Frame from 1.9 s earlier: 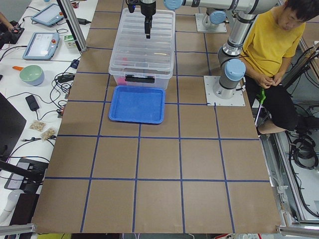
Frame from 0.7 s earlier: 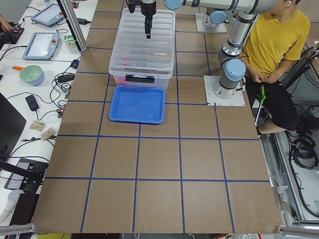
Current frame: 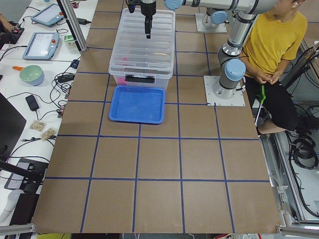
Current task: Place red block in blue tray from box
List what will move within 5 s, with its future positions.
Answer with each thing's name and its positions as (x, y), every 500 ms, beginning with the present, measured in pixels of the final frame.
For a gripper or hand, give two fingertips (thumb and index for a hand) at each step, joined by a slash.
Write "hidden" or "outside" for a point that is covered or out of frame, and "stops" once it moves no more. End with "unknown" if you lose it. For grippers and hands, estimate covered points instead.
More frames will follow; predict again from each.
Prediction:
clear plastic box lid: (145, 41) (145, 41) (145, 41) (145, 41) (145, 41) (145, 38) (145, 33) (146, 27) (146, 24) stops
hand on the left: (271, 78)/(272, 81) (269, 78)/(270, 82) (268, 79)/(268, 82) (269, 79)/(270, 82) (271, 79)/(271, 82) (275, 70)/(276, 72) (282, 53)/(285, 54) (289, 36)/(294, 37) (292, 27)/(298, 27) (291, 27)/(296, 27) (289, 26)/(294, 27)
robot's right gripper: (150, 5)/outside (152, 9)/(153, 2) (151, 11)/(153, 4) (150, 12)/(151, 6) (148, 13)/(150, 6) (148, 11)/(149, 5) (147, 7)/(148, 1) (148, 4)/outside (148, 1)/outside outside outside

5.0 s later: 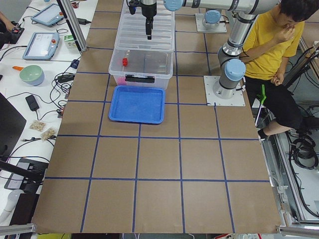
hand on the left: (289, 26)/(294, 27) (289, 27)/(293, 27) (288, 28)/(293, 27) (288, 29)/(292, 28) (287, 30)/(291, 29) (287, 30)/(291, 29) (288, 30)/(292, 29) (288, 30)/(292, 29) (289, 30)/(293, 29) (289, 30)/(293, 29) (282, 64)/(283, 67)
robot's left gripper: (150, 39)/(151, 30) (147, 49)/(149, 39) (147, 64)/(150, 55) (148, 71)/(150, 61) (148, 74)/(150, 64) (148, 75)/(150, 66) (149, 79)/(151, 69) (150, 81)/(151, 71) (150, 81)/(151, 73) (149, 78)/(150, 74) (145, 66)/(146, 62)

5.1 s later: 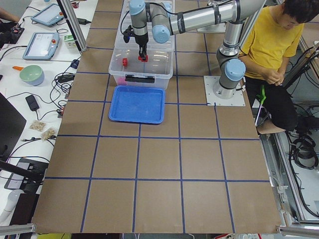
red block: (143, 58) (142, 69) (141, 79) (140, 91) (139, 101) (139, 104) (138, 106) stops
green-handled reacher tool: (260, 107) (260, 107) (260, 107) (260, 107) (260, 107) (259, 108) (259, 109) (260, 108) (291, 78) (310, 59) hidden
hand on the left: (279, 76)/(280, 80) (276, 79)/(277, 82) (273, 81)/(274, 84) (272, 81)/(273, 85) (270, 82)/(271, 86) (268, 85)/(267, 89) (267, 87)/(264, 93) (266, 89)/(262, 96) (284, 74)/(282, 79) (296, 65)/(294, 68) outside
hand on the right: (276, 80)/(275, 84) (274, 79)/(274, 84) (273, 79)/(273, 84) (274, 79)/(273, 84) (274, 79)/(274, 83) (278, 75)/(277, 81) (281, 72)/(280, 78) (284, 67)/(283, 74) (289, 50)/(289, 56) (292, 40)/(292, 45) outside
robot's left gripper: (145, 61)/(145, 57) (145, 58)/(145, 54) (143, 82)/(143, 78) (140, 99)/(140, 95) (141, 104)/(141, 99) (139, 104)/(141, 92) (140, 78)/(142, 66) (145, 50)/(148, 39) (150, 43)/(151, 34) (150, 41)/(152, 31) (150, 40)/(151, 30)

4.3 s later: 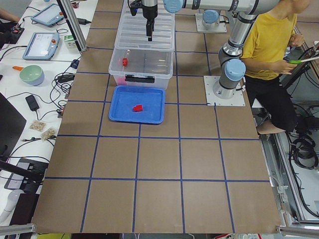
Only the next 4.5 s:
clear plastic box lid: (147, 21) (146, 23) (146, 24) (146, 27) (145, 32) (145, 36) (145, 41) stops
green-handled reacher tool: (310, 59) hidden hidden hidden hidden (318, 90) hidden hidden hidden hidden
hand on the left: (296, 65)/(294, 68) outside outside outside outside (318, 92)/(318, 95) outside outside outside outside
robot's right gripper: outside outside outside (148, 3)/outside (147, 5)/outside (148, 8)/(149, 1) (149, 10)/(149, 3) (148, 10)/(149, 3) outside outside

